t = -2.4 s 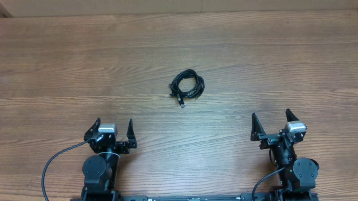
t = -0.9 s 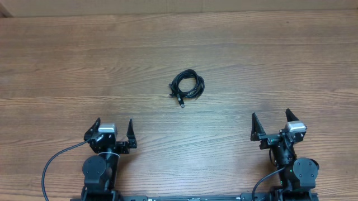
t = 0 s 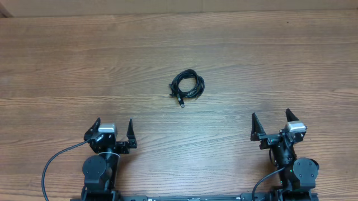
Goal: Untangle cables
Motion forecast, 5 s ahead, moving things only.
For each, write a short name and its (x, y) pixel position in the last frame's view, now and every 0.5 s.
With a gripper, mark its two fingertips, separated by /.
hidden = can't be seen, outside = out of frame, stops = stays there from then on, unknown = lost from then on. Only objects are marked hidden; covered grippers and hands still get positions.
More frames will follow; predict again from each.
robot's left gripper: (101, 120)/(130, 120) (101, 120)/(130, 120) (101, 120)/(130, 120) (101, 120)/(130, 120) (99, 121)/(128, 120) (90, 122)/(120, 118) (105, 111)/(132, 112) (90, 95)/(122, 91) (135, 81)/(165, 79) (160, 94)/(187, 97) (181, 87)/(205, 91)

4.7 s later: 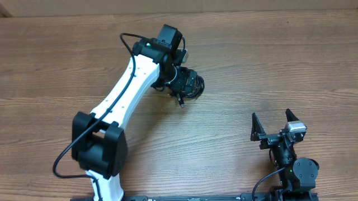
black cable: (187, 85) (197, 79) (206, 73) (208, 64) (183, 49) (181, 74) (174, 49) (161, 54) (153, 49) (122, 85) (100, 82)
black cable: (187, 86) (198, 81) (208, 76) (210, 70) (181, 59) (190, 80) (184, 60) (182, 77) stops
black cable: (187, 85) (197, 81) (207, 77) (210, 71) (181, 60) (190, 81) (185, 62) (185, 76) (191, 69) stops
robot's left gripper: (168, 86)/(194, 88) (189, 89)/(203, 91) (193, 88)/(193, 88) (203, 43)/(203, 43) (196, 12)/(196, 12) (175, 50)/(175, 50) outside (175, 3)/(175, 3) (126, 25)/(126, 25) (105, 32)/(105, 32) (57, 47)/(57, 47)

